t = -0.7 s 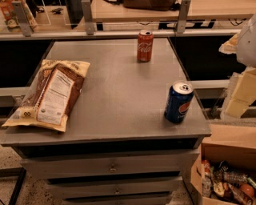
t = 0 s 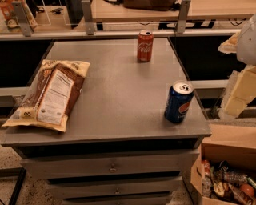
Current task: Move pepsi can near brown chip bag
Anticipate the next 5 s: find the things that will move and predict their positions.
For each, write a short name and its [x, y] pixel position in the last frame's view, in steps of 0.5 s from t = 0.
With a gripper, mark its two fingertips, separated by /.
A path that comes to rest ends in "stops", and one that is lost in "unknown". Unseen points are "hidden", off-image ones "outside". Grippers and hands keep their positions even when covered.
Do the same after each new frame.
blue pepsi can: [178, 102] [178, 102] [178, 102] [178, 102] [178, 102] [178, 102] [178, 102] [178, 103] [165, 97] [140, 91] [110, 89]
robot gripper: [225, 118]/[218, 49] [217, 119]/[208, 54] [208, 119]/[198, 59] [201, 119]/[191, 65] [188, 116]/[182, 74] [178, 109]/[173, 81] [174, 107]/[170, 83] [174, 108]/[170, 84] [161, 104]/[156, 79] [138, 98]/[130, 72] [108, 96]/[99, 71]

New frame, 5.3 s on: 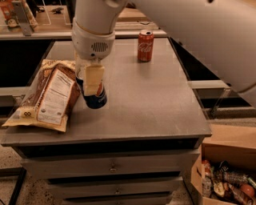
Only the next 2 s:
blue pepsi can: [91, 88] [82, 88] [72, 89] [75, 88] [82, 88]
robot gripper: [90, 95]/[79, 71] [80, 95]/[69, 72] [70, 96]/[58, 73] [73, 98]/[60, 72] [82, 105]/[69, 68]

